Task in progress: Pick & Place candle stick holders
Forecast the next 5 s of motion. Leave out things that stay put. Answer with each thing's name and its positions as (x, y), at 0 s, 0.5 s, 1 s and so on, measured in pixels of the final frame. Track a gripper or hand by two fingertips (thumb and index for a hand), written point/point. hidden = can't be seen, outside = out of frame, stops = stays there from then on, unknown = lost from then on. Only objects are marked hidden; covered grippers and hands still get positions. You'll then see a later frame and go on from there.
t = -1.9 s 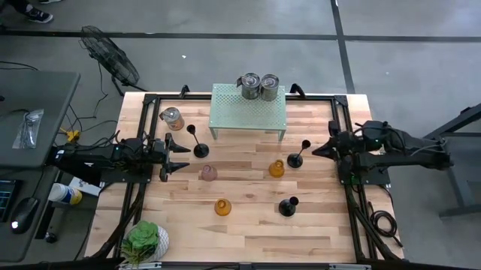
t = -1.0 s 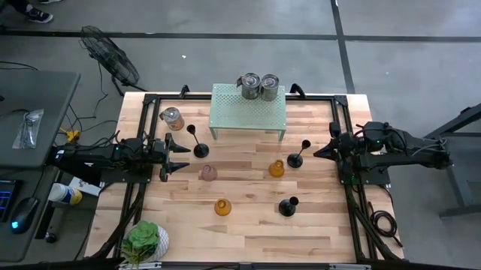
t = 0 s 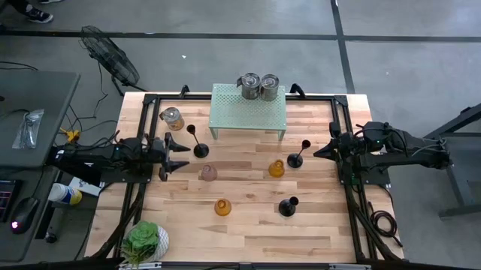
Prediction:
human hand with ring: outside outside outside outside outside (156, 268)/(139, 262) (160, 262)/(145, 254) (163, 256)/(149, 246) (162, 254)/(149, 244) stops
robot's left gripper: (191, 150)/(190, 161) (182, 134)/(184, 146) (173, 109)/(179, 119) (159, 91)/(171, 95) (160, 98)/(179, 99) (158, 106)/(177, 107) (161, 111)/(179, 112) (160, 112)/(178, 112) (162, 117)/(179, 116) stops

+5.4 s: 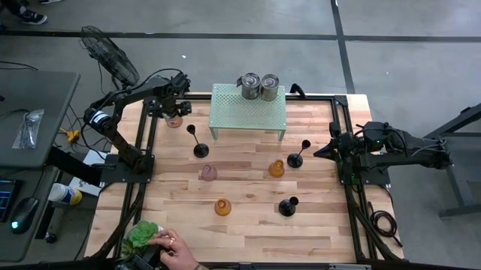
tin can with orange label: (172, 117) (172, 116) (180, 102) (193, 85) (209, 79) (223, 81) (227, 87) stops
human hand with ring: (162, 252)/(148, 242) (158, 257)/(144, 246) (142, 266)/(126, 260) (141, 268)/(125, 267) (171, 268)/(157, 264) (206, 266)/(194, 258) (221, 262)/(210, 254) (224, 260)/(213, 252) (224, 262)/(213, 253) (224, 264)/(213, 255) (220, 267)/(208, 258)
robot's left gripper: (163, 117)/(179, 116) (163, 116)/(179, 115) (169, 106)/(184, 102) (180, 85)/(196, 81) (198, 79)/(214, 78) (213, 84)/(229, 85) (215, 86)/(231, 87) (217, 86)/(233, 87) (218, 86)/(234, 87) (218, 85)/(235, 87) (222, 80)/(239, 83)

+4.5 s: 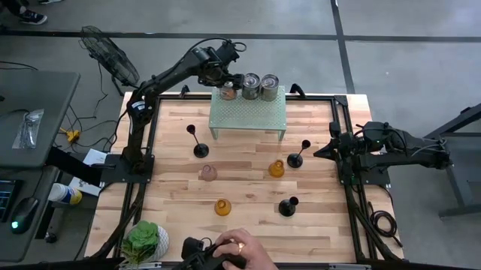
human hand with ring: (225, 263)/(213, 255) (220, 267)/(209, 258) (215, 268)/(202, 265) outside outside outside outside outside outside outside outside
robot's left gripper: (218, 85)/(235, 87) (222, 80)/(239, 82) (220, 77)/(238, 80) (211, 72)/(228, 80) (197, 91)/(213, 101) (184, 109)/(200, 121) (180, 119)/(196, 131) (184, 121)/(199, 134) (185, 124)/(197, 134) stops

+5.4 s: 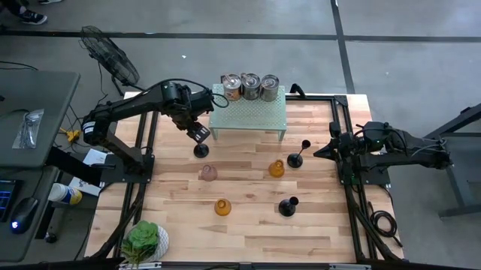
robot's left gripper: (188, 127)/(194, 132) (188, 127)/(194, 132) (188, 123)/(194, 127) (193, 121)/(198, 125) (190, 126)/(196, 130) (187, 125)/(192, 130) (187, 124)/(192, 129) (186, 123)/(193, 129) (181, 116)/(192, 125) (174, 109)/(185, 118) (180, 125)/(189, 135)

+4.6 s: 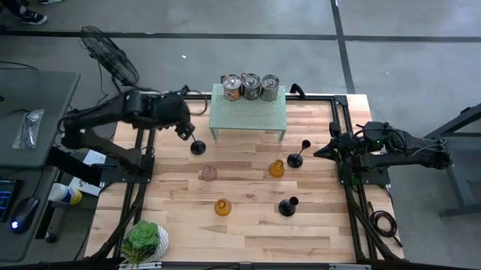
black candlestick holder: (194, 138) (194, 138) (194, 138) (194, 138) (194, 138) (194, 138) (194, 138) (195, 134) (195, 119) (212, 101) (221, 93)
robot's left gripper: (174, 110)/(185, 119) (180, 127)/(189, 136) (183, 131)/(192, 140) (184, 130)/(193, 137) (190, 127)/(200, 133) (192, 127)/(200, 132) (195, 129)/(197, 130) (197, 127)/(197, 127) (194, 108)/(194, 108) (211, 90)/(211, 90) (224, 81)/(224, 81)

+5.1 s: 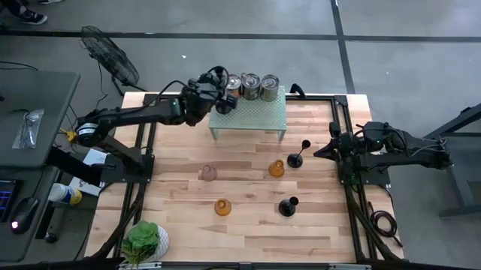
robot's left gripper: (223, 79)/(223, 79) (218, 75)/(218, 75) (220, 77)/(220, 77) (222, 78)/(222, 78) (222, 79)/(224, 79) (221, 79)/(223, 79) (218, 78)/(227, 82) (215, 80)/(226, 87) (212, 108)/(219, 117) (196, 128)/(199, 138) (195, 139)/(197, 150)

